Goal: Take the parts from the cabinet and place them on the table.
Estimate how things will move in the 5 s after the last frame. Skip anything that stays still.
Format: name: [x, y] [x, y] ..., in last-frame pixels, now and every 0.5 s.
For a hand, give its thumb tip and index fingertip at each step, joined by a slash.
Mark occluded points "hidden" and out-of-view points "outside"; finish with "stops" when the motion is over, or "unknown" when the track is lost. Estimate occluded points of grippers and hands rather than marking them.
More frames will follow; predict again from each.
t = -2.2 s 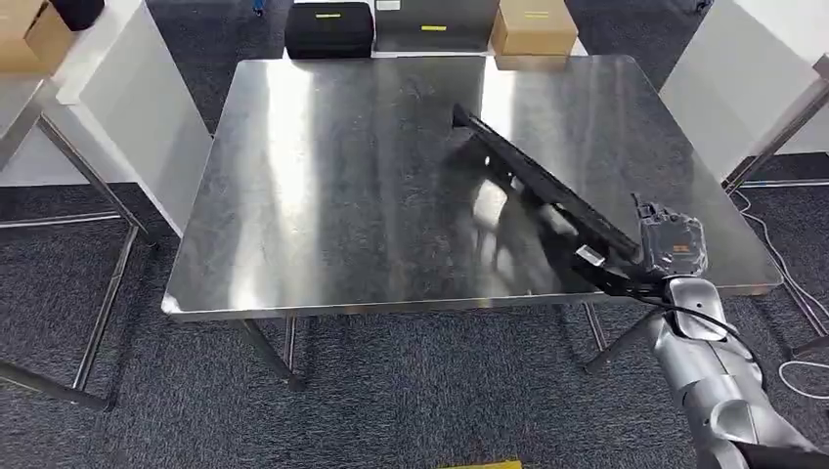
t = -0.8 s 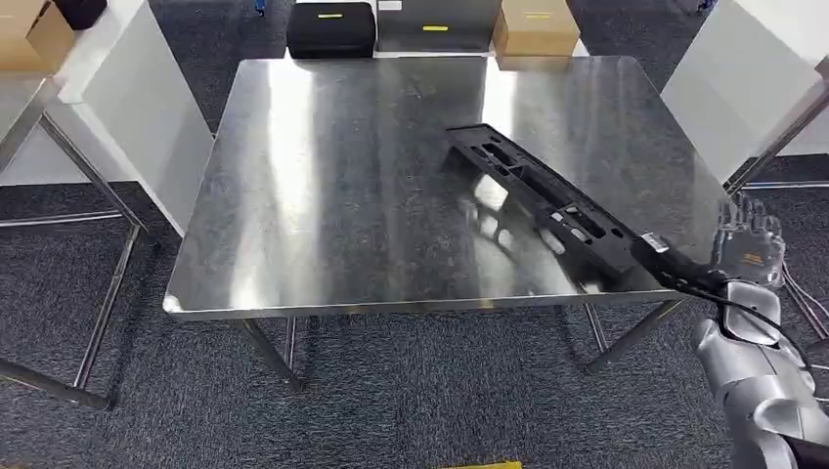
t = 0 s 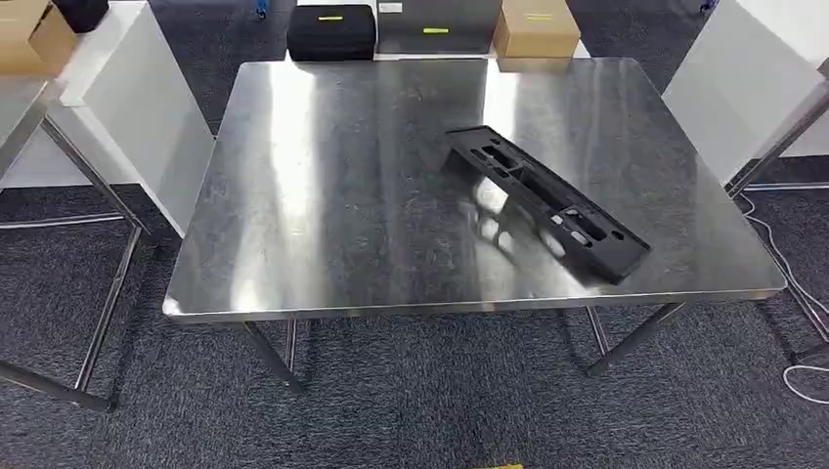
black plastic panel part: [547, 201] [547, 201] [547, 201] [547, 201] [547, 201] [538, 198] [524, 192] [443, 155] [235, 103] [26, 162] hidden
left hand of woman: outside outside outside outside outside [214, 38]/[209, 43] [269, 78]/[267, 86] [225, 77]/[227, 89] [111, 91]/[123, 108] outside outside
right hand of woman: outside outside outside outside outside [366, 71]/[395, 68] [419, 132]/[452, 123] [425, 124]/[453, 126] outside [31, 41]/[17, 62] outside

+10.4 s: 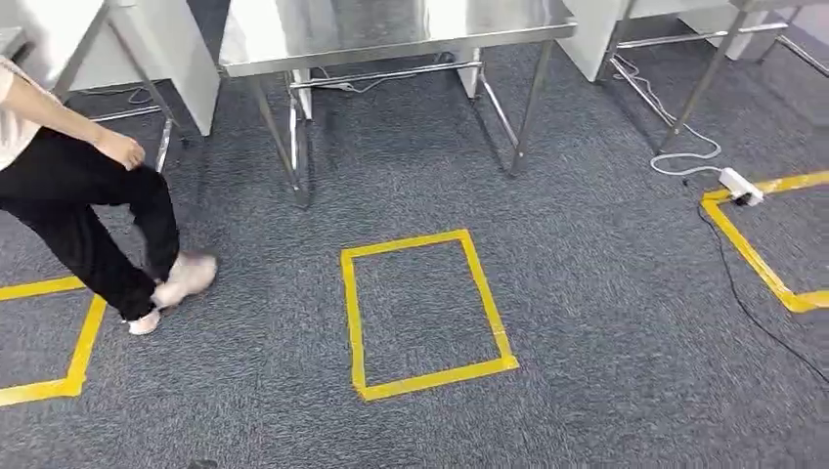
black plastic panel part: hidden hidden hidden hidden hidden hidden hidden hidden hidden [810, 205] [768, 184]
left hand of seated man: outside outside [799, 168]/[789, 166] [739, 143]/[729, 139] [642, 103]/[634, 101] [558, 76]/[550, 77] [480, 62]/[472, 64] [402, 60]/[393, 63] [325, 66]/[315, 68] [247, 71]/[237, 74] [164, 93]/[154, 96]
right hand of seated man: outside outside outside outside [786, 135]/[791, 143] [726, 112]/[731, 119] [636, 78]/[641, 84] [551, 59]/[557, 64] [471, 50]/[477, 55] [390, 41]/[397, 46] [308, 44]/[316, 49]

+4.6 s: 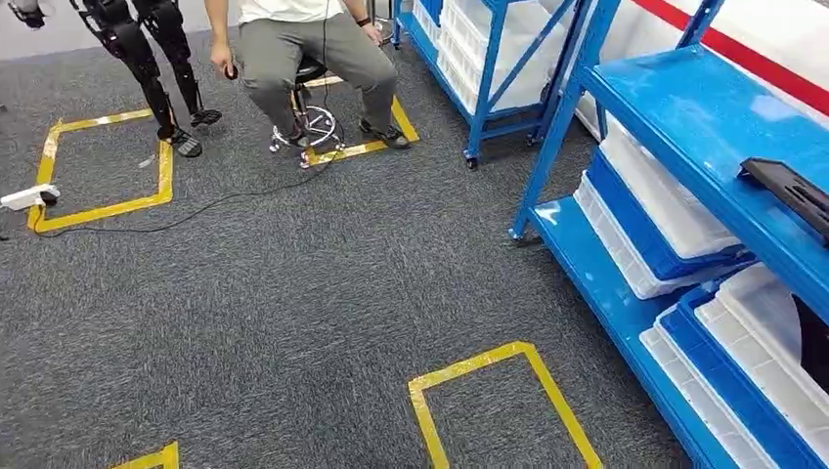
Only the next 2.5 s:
black plastic panel part: [810, 205] [758, 179] [683, 158] [578, 119] [504, 105] [405, 93]
left hand of seated man: [232, 73]/[222, 75] [148, 98]/[137, 101] [48, 128]/[36, 131] outside outside outside
right hand of seated man: [374, 39]/[381, 44] [291, 45]/[299, 51] [210, 57]/[219, 62] [115, 95]/[126, 98] [5, 128]/[16, 132] outside

